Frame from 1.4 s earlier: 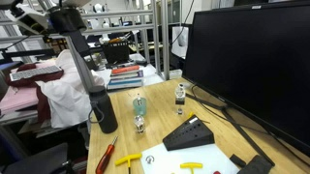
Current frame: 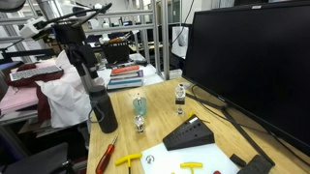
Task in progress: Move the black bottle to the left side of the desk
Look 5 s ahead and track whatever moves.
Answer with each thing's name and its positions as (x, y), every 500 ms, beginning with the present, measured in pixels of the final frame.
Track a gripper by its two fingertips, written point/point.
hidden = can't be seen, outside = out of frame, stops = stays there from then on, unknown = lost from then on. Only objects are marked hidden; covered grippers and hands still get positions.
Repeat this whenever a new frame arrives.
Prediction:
black bottle: (103, 110) (103, 110) (103, 110) (103, 110) (103, 110) (103, 109) (103, 108) (102, 101) (100, 91) (103, 84) (116, 82)
robot gripper: (82, 75)/(95, 78) (77, 82)/(94, 82) (71, 88)/(93, 86) (78, 98)/(102, 94) (84, 103)/(107, 99) (88, 103)/(106, 99) (92, 103)/(106, 99) (91, 95)/(104, 92) (88, 84)/(101, 82) (92, 76)/(104, 74) (106, 74)/(118, 73)

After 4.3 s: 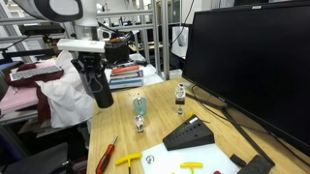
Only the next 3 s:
black bottle: (98, 84) (111, 83) (124, 81) (137, 80) stops
robot gripper: (87, 76)/(100, 75) (101, 75)/(113, 73) (116, 73)/(127, 71) (130, 72)/(139, 69) (129, 67)/(145, 64) (128, 59)/(144, 57) (128, 60)/(144, 58)

